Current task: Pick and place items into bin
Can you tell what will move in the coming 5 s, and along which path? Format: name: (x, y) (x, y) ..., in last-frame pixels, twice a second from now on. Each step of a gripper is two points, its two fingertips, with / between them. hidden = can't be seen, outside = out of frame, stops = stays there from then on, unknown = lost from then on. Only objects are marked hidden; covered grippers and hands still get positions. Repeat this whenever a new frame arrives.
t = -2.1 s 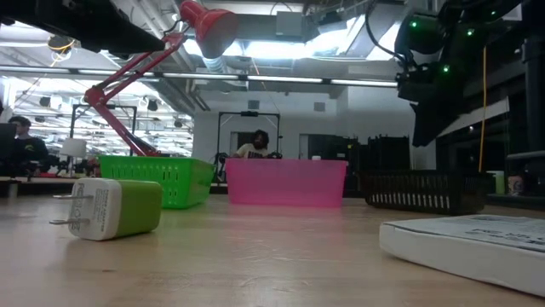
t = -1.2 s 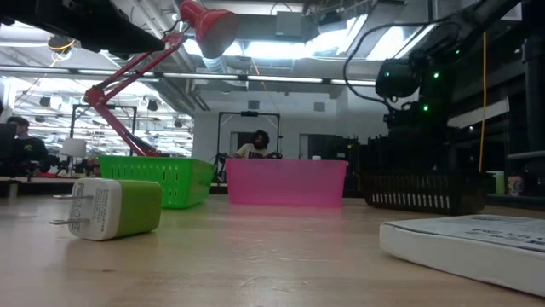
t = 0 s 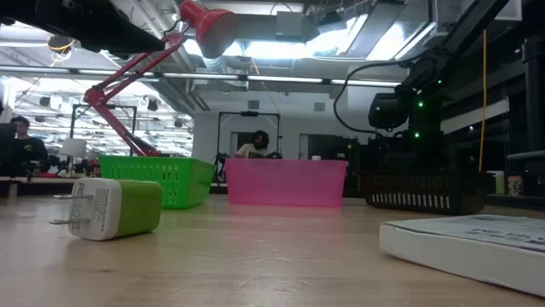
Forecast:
pink utility knife: hidden hidden hidden (402, 140) (376, 93) (361, 67) (358, 64) (337, 73) (301, 98) (285, 121) (282, 142)
robot's right gripper: (418, 204)/(425, 202) (419, 202)/(420, 202) (414, 187)/(414, 187) (397, 137)/(397, 137) (366, 77)/(366, 77) (355, 51)/(355, 51) (355, 57)/(355, 57) (332, 64)/(332, 64) (293, 93)/(293, 93) (282, 124)/(282, 124) (283, 145)/(283, 145)

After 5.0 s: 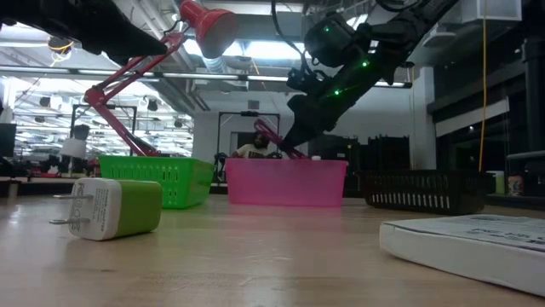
robot's left gripper: (166, 49)/(166, 49) (166, 49)/(166, 49) (166, 49)/(166, 49) (166, 49)/(166, 49) (167, 58)/(167, 58) (166, 93)/(166, 93) (164, 106)/(164, 106) (163, 106)/(160, 109) (159, 107)/(157, 110) (141, 138)/(133, 142) (134, 165)/(121, 168)
robot's right gripper: (283, 145)/(283, 145) (281, 145)/(284, 144) (273, 118)/(273, 118) (273, 97)/(273, 98) (301, 90)/(301, 90) stops

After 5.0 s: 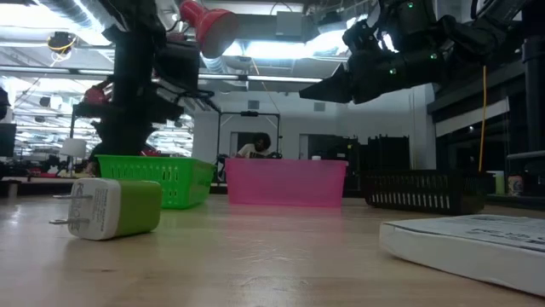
small pale pink block: hidden hidden hidden hidden hidden (131, 150) (143, 101) (153, 61) (154, 58) (158, 72) (159, 105)
robot's left gripper: (134, 165)/(121, 168) (132, 176)/(119, 180) (132, 182)/(118, 185) (113, 195)/(98, 199) (114, 193)/(107, 195) (133, 161)/(128, 161) (158, 99)/(155, 95) (168, 72)/(163, 68) (165, 67)/(158, 61) (170, 84)/(162, 78) (170, 125)/(165, 120)

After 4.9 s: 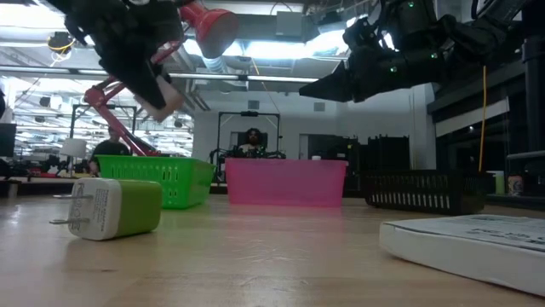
small pale pink block: (159, 100) (158, 125) (157, 150) hidden hidden hidden hidden hidden hidden hidden hidden
robot's left gripper: (170, 114)/(165, 109) (168, 150)/(164, 147) (168, 150)/(162, 147) (163, 147)/(155, 141) (168, 115)/(163, 110) (101, 109)/(101, 109) (58, 97)/(57, 97) (21, 55)/(21, 55) outside outside outside

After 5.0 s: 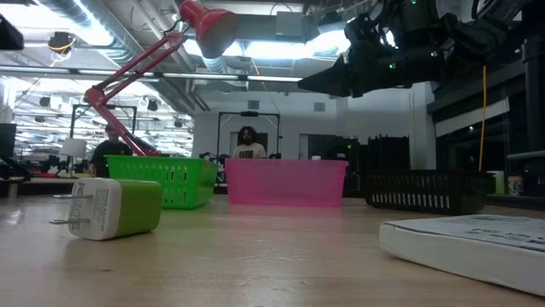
bundled black cable: hidden hidden hidden hidden hidden hidden (145, 61) (176, 62) (206, 59) (229, 48) (248, 60)
robot's left gripper: outside outside outside outside (55, 43)/(49, 41) (119, 55)/(115, 54) (165, 76)/(162, 75) (206, 60)/(204, 59) (221, 69)/(220, 68) (243, 55)/(242, 54) (262, 69)/(262, 68)
robot's right gripper: (299, 81)/(299, 81) (299, 81)/(299, 81) (299, 81)/(299, 81) (299, 81)/(299, 81) (299, 81)/(299, 81) (300, 84)/(300, 84) (300, 84)/(300, 85) (302, 94)/(302, 95) stops

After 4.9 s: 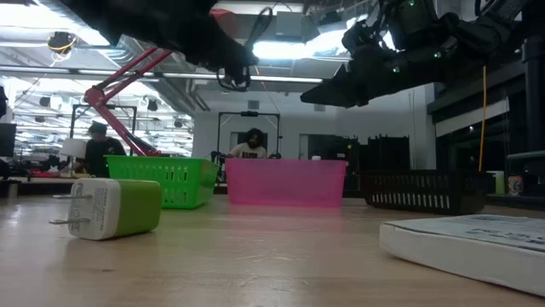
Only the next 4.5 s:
bundled black cable: (244, 51) (267, 94) (283, 123) (285, 137) (283, 143) (282, 157) (283, 179) (284, 188) stops
robot's left gripper: (258, 60)/(257, 59) (275, 101)/(276, 101) (289, 129)/(289, 129) (290, 147)/(290, 148) (285, 149)/(286, 150) (285, 148)/(285, 151) (280, 143)/(281, 150) (295, 88)/(295, 90) (315, 36)/(313, 34) (319, 42)/(319, 40)
robot's right gripper: (302, 95)/(302, 95) (308, 97)/(308, 97) (318, 85)/(318, 85) (319, 86)/(320, 86) (320, 89)/(320, 89) (324, 100)/(324, 100) (326, 106)/(326, 106) (330, 78)/(330, 78) (362, 55)/(362, 55) (420, 85)/(420, 85)

